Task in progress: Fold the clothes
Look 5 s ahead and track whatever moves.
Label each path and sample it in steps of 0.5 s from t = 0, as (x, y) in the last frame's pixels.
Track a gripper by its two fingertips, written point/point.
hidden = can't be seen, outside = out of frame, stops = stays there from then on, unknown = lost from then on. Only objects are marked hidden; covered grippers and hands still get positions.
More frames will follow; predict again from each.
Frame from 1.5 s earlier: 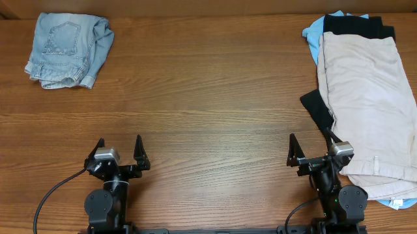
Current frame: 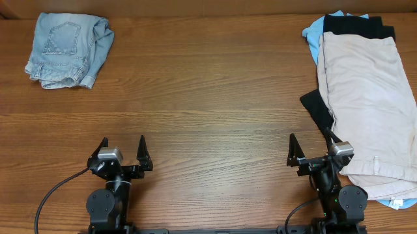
robot's left gripper: (108, 139)/(142, 136) (108, 139)/(142, 136) (108, 139)/(142, 136) (108, 139)/(142, 136) (108, 139)/(142, 136) (108, 138)/(141, 136) (110, 138)/(143, 136) (105, 135)/(140, 133) (100, 118)/(136, 114) (92, 90)/(132, 88) (96, 94)/(135, 91)
robot's right gripper: (292, 136)/(324, 132) (292, 136)/(324, 132) (292, 136)/(324, 132) (292, 136)/(324, 132) (292, 136)/(324, 132) (293, 135)/(324, 132) (294, 134)/(327, 130) (295, 133)/(328, 129) (303, 132)/(338, 128) (308, 106)/(345, 106) (298, 64)/(332, 68)

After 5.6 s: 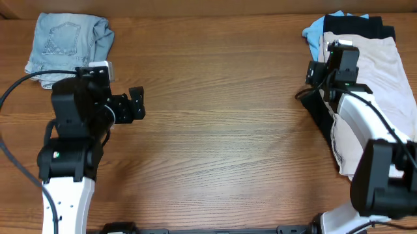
beige shorts: (370, 114) (370, 114) (370, 114) (364, 110) (311, 110) (271, 115) (231, 120) (199, 124) stops
robot's left gripper: (107, 92)/(141, 89) (119, 94)/(149, 92) (120, 95)/(149, 92) (115, 89)/(147, 86) (104, 82)/(138, 77) (71, 85)/(109, 77) (113, 76)/(147, 81) (138, 79)/(166, 84) (137, 93)/(158, 89) (133, 96)/(149, 88) (137, 90)/(141, 87)
robot's right gripper: (314, 71)/(342, 76) (322, 88)/(344, 93) (335, 95)/(340, 96) (339, 74)/(339, 74) (267, 78)/(267, 78) (192, 133)/(211, 120) (269, 100)/(292, 103) (284, 103)/(307, 104) (283, 96)/(305, 98) (281, 93)/(304, 94) (281, 91)/(303, 92)

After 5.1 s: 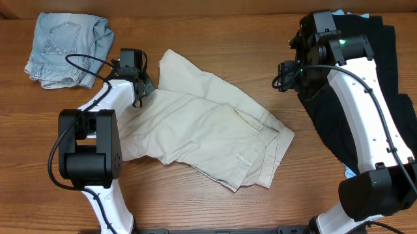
beige shorts: (199, 124) (190, 120) (190, 113) (189, 113) (188, 113) (186, 112) (189, 105) (205, 80) (222, 100) (207, 133) (214, 104)
robot's left gripper: (139, 89)/(140, 89) (122, 71)/(122, 71) (106, 47)/(106, 46) (106, 49)/(106, 49) (106, 51)/(106, 51) (106, 51)/(106, 51) (106, 49)/(106, 49) (78, 16)/(78, 16) (1, 40)/(1, 40) (5, 51)/(6, 51) (99, 20)/(99, 20)
robot's right gripper: (281, 91)/(303, 92) (278, 100)/(297, 102) (256, 117)/(272, 119) (244, 132)/(259, 131) (242, 123)/(259, 121) (240, 127)/(256, 126) (245, 122)/(246, 122) (312, 60)/(313, 60) (375, 95)/(375, 95) (361, 97)/(361, 97) (304, 49)/(304, 49)

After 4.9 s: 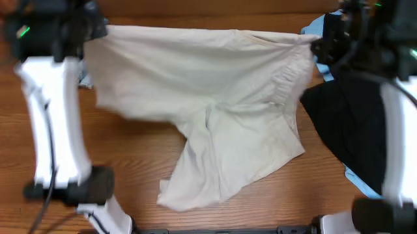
beige shorts: (212, 104) (222, 106) (222, 106) (222, 106) (222, 106) (222, 106) (222, 106) (216, 105) (210, 105) (205, 104) (203, 103)
robot's left gripper: (85, 22)/(86, 22) (109, 33)/(138, 25) (86, 18)/(123, 7) (112, 58)/(157, 57) (190, 113)/(219, 134) (205, 161)/(224, 177) (204, 173)/(217, 183) (206, 176)/(206, 176) (169, 136)/(169, 136) (110, 117)/(116, 115) (84, 94)/(118, 81)
robot's right gripper: (311, 54)/(311, 54) (276, 40)/(301, 48) (290, 39)/(318, 50) (315, 83)/(352, 96) (323, 97)/(362, 111) (324, 95)/(361, 108) (322, 93)/(357, 105) (322, 93)/(356, 105) (322, 93)/(356, 105) (318, 89)/(351, 102) (307, 87)/(336, 97)

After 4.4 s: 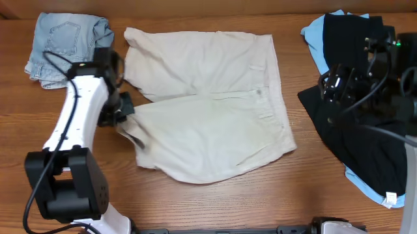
beige shorts: (206, 104) (203, 103) (200, 103) (199, 103) (200, 103) (202, 104) (217, 106) (219, 106) (217, 105) (214, 103) (211, 104)
robot's left gripper: (119, 121)/(120, 121) (88, 105)/(121, 92) (95, 87)/(136, 78) (138, 134)/(170, 129) (147, 144)/(175, 138) (147, 143)/(175, 137) (148, 142)/(176, 136) (163, 168)/(184, 166) (154, 171)/(169, 167) (144, 163)/(144, 163) (128, 145)/(149, 142)
robot's right gripper: (320, 91)/(354, 103) (309, 85)/(341, 97) (305, 106)/(337, 114) (275, 131)/(300, 139) (270, 148)/(287, 155) (281, 153)/(281, 153) (313, 116)/(318, 119) (310, 114)/(320, 122) (310, 114)/(320, 122) (310, 115)/(320, 123) (308, 117)/(321, 126)

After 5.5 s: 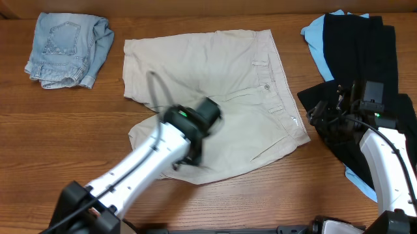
robot's left gripper: (169, 156)/(186, 157) (189, 179)/(196, 183) (183, 194)/(190, 198) (160, 176)/(174, 176) (159, 172)/(164, 172) (148, 162)/(164, 159) (156, 154)/(165, 151) (156, 151)/(171, 148) (163, 141)/(181, 138) (173, 148)/(179, 147) (162, 158)/(163, 158)

